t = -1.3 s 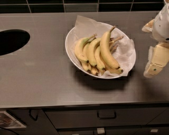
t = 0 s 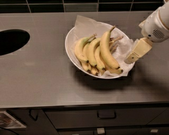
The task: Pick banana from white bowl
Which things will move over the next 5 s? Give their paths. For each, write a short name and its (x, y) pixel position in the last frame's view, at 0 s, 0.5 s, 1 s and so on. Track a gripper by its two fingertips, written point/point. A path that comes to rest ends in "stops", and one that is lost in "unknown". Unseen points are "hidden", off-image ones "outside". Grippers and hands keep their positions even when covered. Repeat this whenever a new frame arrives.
robot gripper: (127, 62)/(142, 31) (122, 62)/(137, 33) (118, 61)/(133, 34) (109, 64)/(125, 38) (104, 64)/(119, 40) (102, 64)/(117, 41) (100, 63)/(115, 41) (100, 63)/(114, 43) (101, 62)/(114, 45) (102, 61)/(113, 46) (103, 61)/(113, 48)

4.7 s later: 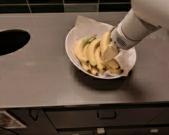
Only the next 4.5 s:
yellow banana: (107, 50) (107, 50) (106, 50) (106, 50) (107, 49) (108, 47) (109, 45) (106, 42) (103, 39) (104, 36)
robot gripper: (103, 61)/(113, 47) (103, 61)/(112, 49) (102, 61)/(110, 51) (102, 61)/(110, 52) (103, 60)/(110, 51) (105, 59)/(111, 48) (107, 57)/(111, 46) (106, 55)/(110, 43) (105, 52)/(109, 40) (107, 50)/(110, 37)

